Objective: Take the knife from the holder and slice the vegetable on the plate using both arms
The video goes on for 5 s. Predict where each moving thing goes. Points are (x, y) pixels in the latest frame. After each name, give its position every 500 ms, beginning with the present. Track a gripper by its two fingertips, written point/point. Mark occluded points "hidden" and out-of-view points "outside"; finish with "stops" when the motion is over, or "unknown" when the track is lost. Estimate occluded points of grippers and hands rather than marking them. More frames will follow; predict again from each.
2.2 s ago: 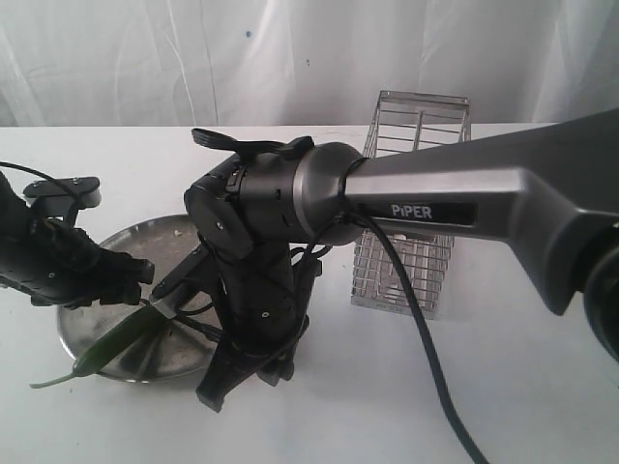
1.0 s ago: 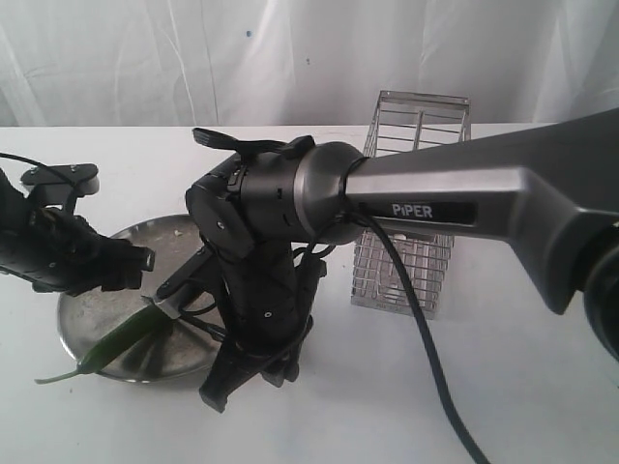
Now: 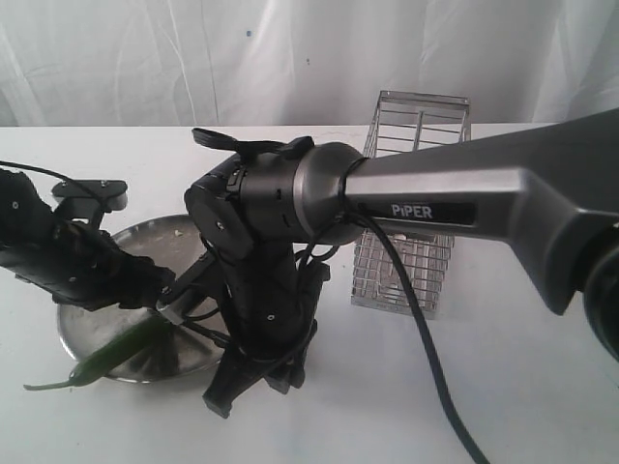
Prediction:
knife: (217, 343) (221, 336) (208, 285) (211, 347) (198, 351) (193, 358) (195, 361) stops
robot's left gripper: (110, 296)/(162, 291) (86, 304)/(141, 304) (85, 302)/(140, 302) (84, 304)/(140, 304) (85, 303)/(140, 303) (85, 303)/(141, 303) (85, 303)/(141, 303) (91, 298)/(146, 296) (98, 283)/(152, 280) (103, 287)/(156, 284) (111, 309)/(162, 305)
robot's right gripper: (281, 391)/(292, 374) (291, 376)/(302, 359) (261, 343)/(274, 328) (263, 427)/(280, 411) (232, 437)/(252, 423) (226, 450)/(246, 436) (227, 455)/(246, 441) stops

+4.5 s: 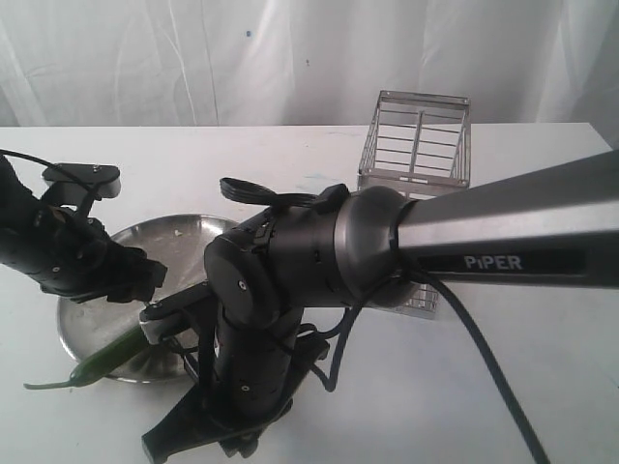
green cucumber: (116, 352) (113, 356) (110, 361) (110, 364) (105, 369) (104, 374) (107, 373) (110, 368) stops
robot's left gripper: (103, 287)/(156, 284) (111, 309)/(162, 305) (104, 287)/(156, 286) (101, 296)/(154, 295) (103, 319)/(155, 318) (107, 318)/(158, 319) (97, 276)/(150, 277) (95, 275)/(148, 277) (93, 303)/(147, 303) (99, 311)/(151, 307) (123, 323)/(170, 317)
robot's right gripper: (225, 455)/(244, 441) (225, 456)/(244, 441) (228, 459)/(246, 444) outside/(252, 449) (230, 462)/(248, 446) (234, 452)/(252, 435) (241, 419)/(257, 401) (247, 419)/(262, 401) stops

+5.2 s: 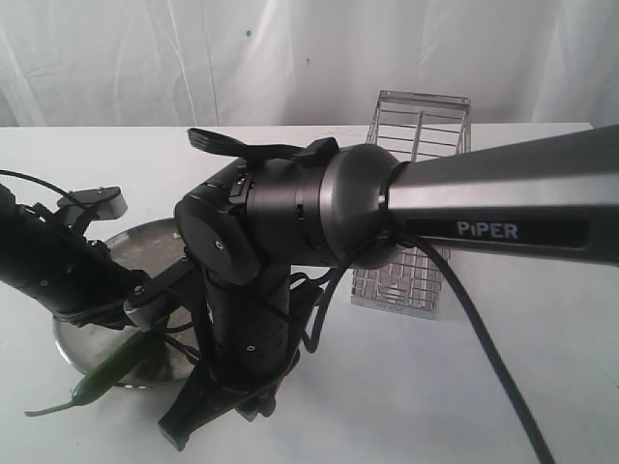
green cucumber: (110, 368) (116, 368) (119, 368) (114, 367) (103, 364) (95, 362) (87, 361) stops
knife: (193, 356) (196, 356) (197, 356) (195, 357) (191, 357) (186, 355) (180, 353) stops
robot's left gripper: (124, 320)/(170, 314) (126, 337)/(173, 331) (118, 325)/(165, 322) (105, 344)/(153, 342) (88, 343)/(136, 339) (85, 349)/(134, 340) (81, 352)/(130, 345) (83, 355)/(133, 346) (81, 332)/(134, 325) (75, 314)/(132, 308) (80, 311)/(137, 304)
robot's right gripper: (247, 418)/(262, 400) (255, 424)/(270, 405) (253, 422)/(268, 403) (248, 421)/(264, 403) (244, 424)/(260, 406) (253, 436)/(268, 418) (236, 426)/(252, 408) (229, 418)/(244, 400) (233, 413)/(248, 395) stops

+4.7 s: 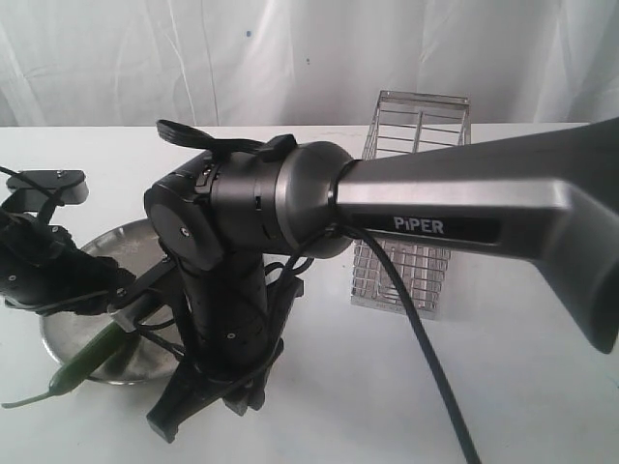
robot's left gripper: (76, 303)/(133, 298) (82, 310)/(138, 302) (98, 326)/(152, 321) (100, 321)/(154, 319) (96, 336)/(150, 335) (81, 316)/(137, 319) (92, 363)/(147, 370) (84, 330)/(139, 341) (86, 312)/(141, 321) (88, 321)/(142, 329) (63, 335)/(121, 346)

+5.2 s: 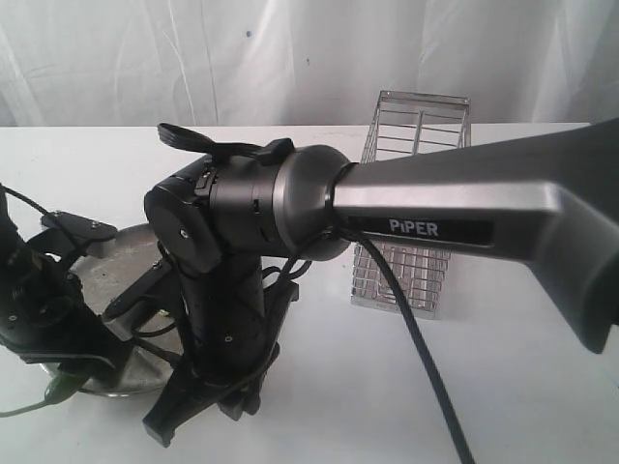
green cucumber: (84, 365) (84, 365) (83, 362) (75, 352) (88, 357) (94, 359) (98, 365) (92, 375) (88, 380) (86, 381) (93, 375)
knife: (177, 360) (177, 360) (180, 360) (181, 352) (167, 337) (163, 334) (162, 335) (160, 340) (159, 342) hidden hidden
robot's left gripper: (59, 352)/(116, 364) (77, 367)/(108, 373) (77, 361)/(108, 365) (75, 349)/(107, 353) (84, 354)/(115, 356) (96, 356)/(127, 359) (97, 354)/(127, 356) (89, 354)/(144, 354) (94, 331)/(148, 332) (100, 319)/(153, 317) (106, 326)/(158, 324)
robot's right gripper: (231, 420)/(245, 402) (231, 421)/(245, 403) (238, 426)/(252, 407) (242, 426)/(255, 407) (215, 403)/(229, 384) (210, 399)/(225, 381) (214, 399)/(228, 381) (210, 408)/(224, 390) (210, 408)/(224, 390) (210, 408)/(224, 390) (211, 415)/(225, 397)

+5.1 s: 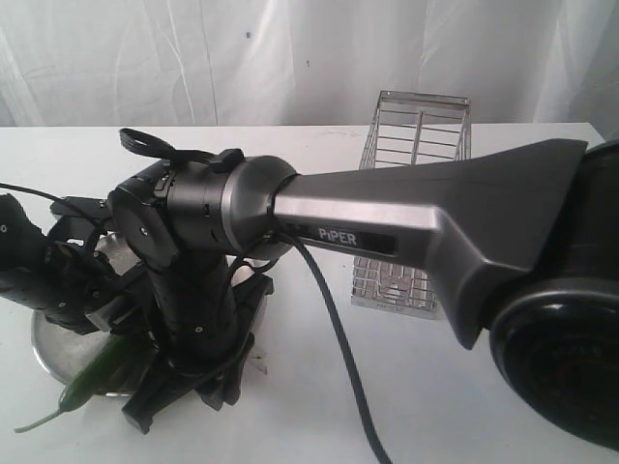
green cucumber: (95, 374) (97, 370) (99, 379) (101, 387) (103, 394) (108, 394) (113, 395) (132, 384) (124, 394) (111, 388) (94, 376)
round steel plate: (135, 308) (135, 308) (134, 313) (133, 317) stops
knife: hidden hidden hidden hidden (200, 375) (206, 378) (211, 380) (222, 367) (221, 371) (219, 365) (222, 362)
robot's left gripper: (106, 326)/(158, 325) (108, 324)/(159, 323) (111, 321)/(162, 320) (113, 328)/(164, 326) (102, 320)/(155, 321) (102, 327)/(155, 327) (118, 334)/(170, 338) (135, 341)/(185, 344) (125, 348)/(176, 354) (98, 360)/(152, 369) (85, 359)/(118, 364)
robot's right gripper: (212, 413)/(226, 395) (218, 406)/(231, 388) (236, 410)/(248, 391) (261, 425)/(272, 405) (275, 435)/(286, 414) (276, 435)/(287, 414) (284, 436)/(294, 415) (292, 429)/(302, 408) (296, 424)/(305, 403) (295, 414)/(304, 393) (296, 411)/(305, 391)

